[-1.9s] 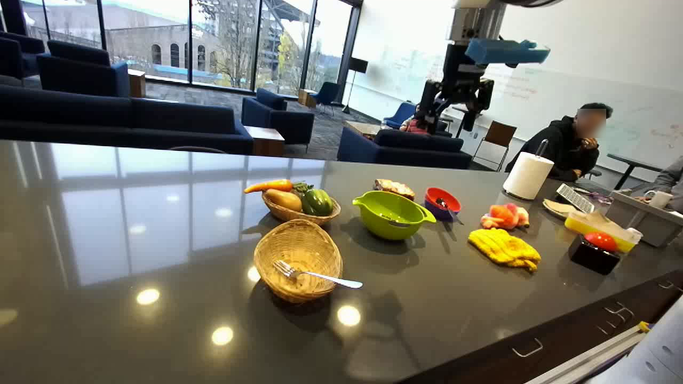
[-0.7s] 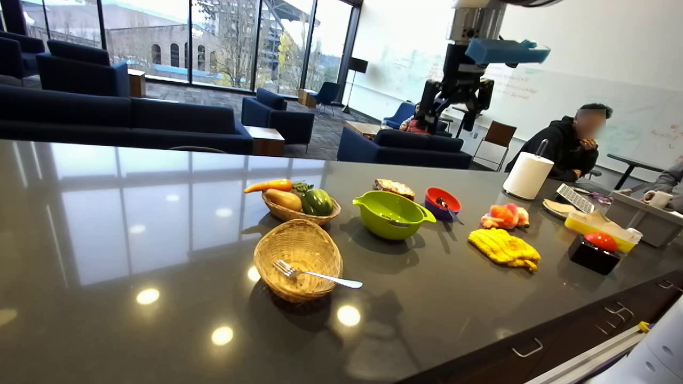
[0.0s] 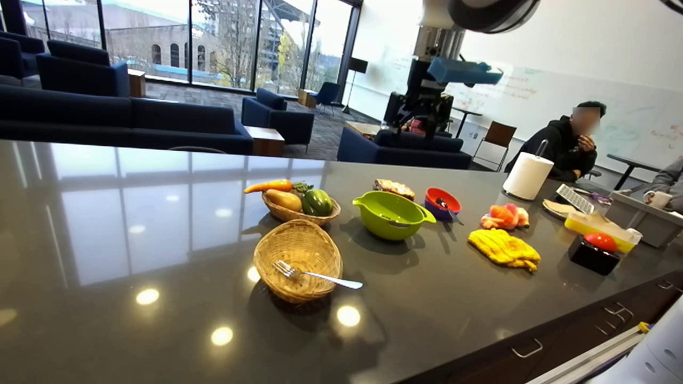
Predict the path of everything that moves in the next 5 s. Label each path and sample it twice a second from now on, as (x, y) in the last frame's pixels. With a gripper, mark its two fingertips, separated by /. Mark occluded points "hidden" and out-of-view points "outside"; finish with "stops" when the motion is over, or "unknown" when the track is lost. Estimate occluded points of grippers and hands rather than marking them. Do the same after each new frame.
gripper: (426, 142)/(395, 144) (405, 149)/(376, 152) (387, 145)/(362, 147) (363, 140)/(338, 141) (341, 151)/(315, 150) (332, 164)/(307, 164) (327, 178)/(302, 178) (324, 185)/(299, 186) (315, 190)/(302, 190) (311, 189)/(310, 190) (315, 186)/(313, 186)

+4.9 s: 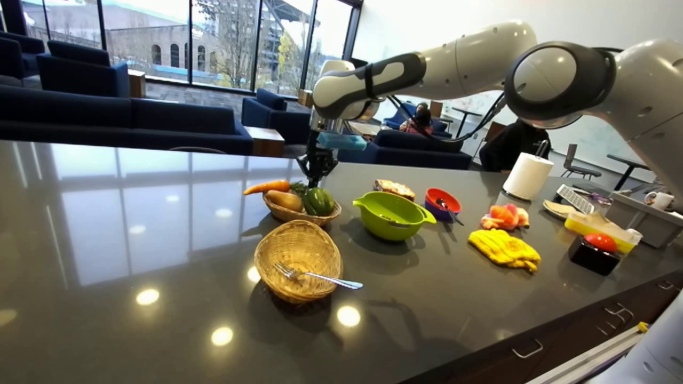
green squash: (319, 203) (326, 188) (334, 175) (352, 164) (364, 170) (376, 177) (383, 185) (385, 193) (383, 201) (381, 209) (381, 209)
gripper: (314, 187)/(312, 187) (320, 174)/(318, 174) (327, 159)/(325, 159) (344, 148)/(342, 148) (360, 151)/(359, 151) (370, 161)/(368, 161) (376, 168)/(374, 168) (379, 177)/(377, 177) (383, 176)/(373, 177) (385, 164)/(364, 165) (376, 156)/(354, 158)

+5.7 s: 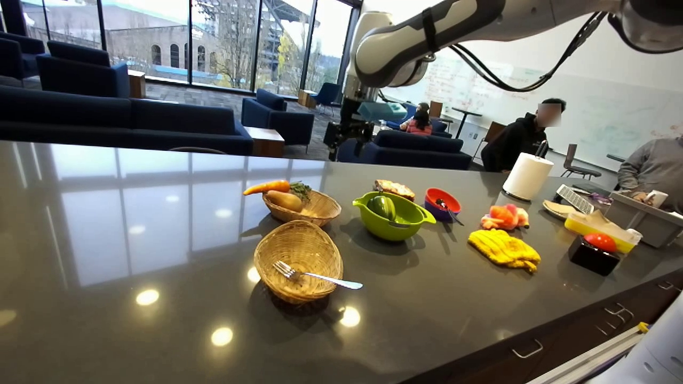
gripper: (356, 155)/(333, 159) (336, 161)/(312, 165) (321, 162)/(300, 168) (306, 164)/(290, 171) (295, 167)/(281, 174) (287, 167)/(275, 175) (284, 169)/(274, 177) (280, 173)/(271, 182) (276, 182)/(268, 191) (281, 189)/(274, 199) (285, 189)/(278, 199)

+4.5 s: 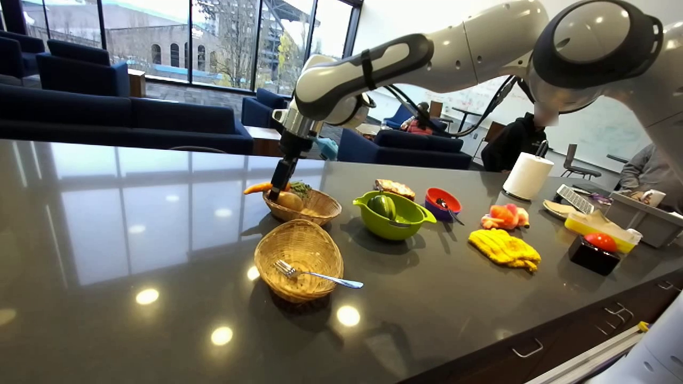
brown pear: (286, 201) (286, 201) (288, 201) (289, 201) (291, 200) (293, 199) (294, 198) (295, 198) (297, 197) (308, 188) (324, 177)
gripper: (281, 189)/(273, 199) (285, 189)/(278, 199) (284, 191)/(278, 201) (282, 197)/(278, 202) (282, 193)/(278, 198) (287, 179)/(283, 183) (293, 172)/(289, 177) (293, 176)/(293, 177) (296, 174)/(295, 174) (306, 164)/(306, 165) (323, 152)/(323, 153)

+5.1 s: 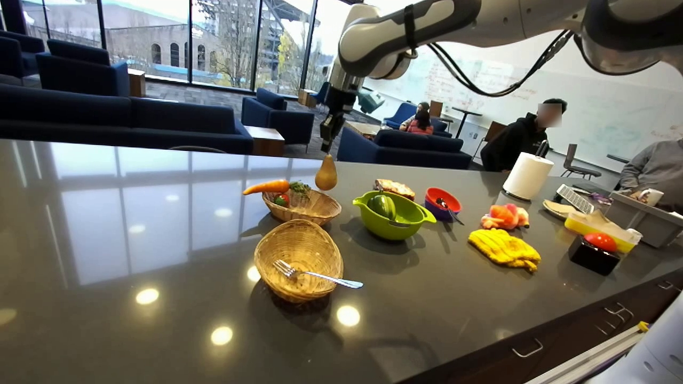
brown pear: (327, 175) (340, 170) (360, 170) (375, 176) (387, 182) (395, 185) (399, 185) (402, 193) (401, 207) (399, 215) (399, 215)
gripper: (326, 150)/(325, 151) (341, 146)/(340, 146) (361, 146)/(360, 147) (377, 152)/(376, 152) (391, 158)/(390, 158) (398, 161)/(397, 162) (401, 162)/(401, 162) (403, 166)/(402, 167) (406, 168)/(400, 171) (401, 158)/(388, 165) (382, 152)/(368, 160)

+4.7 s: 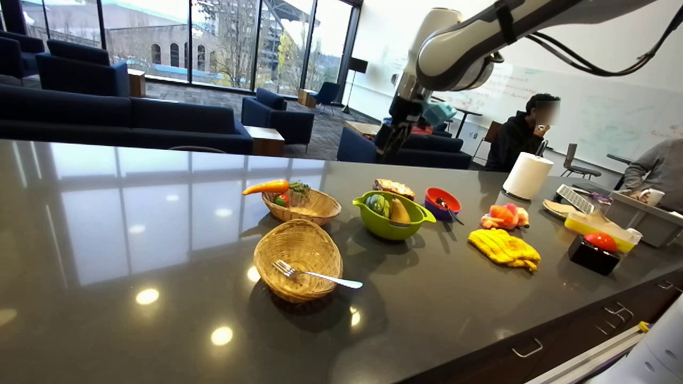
gripper: (393, 154)/(379, 161) (373, 152)/(358, 160) (351, 156)/(337, 164) (332, 160)/(318, 168) (316, 163)/(305, 173) (302, 168)/(296, 179) (293, 176)/(291, 188) (290, 179)/(292, 192) (290, 184)/(292, 194) stops

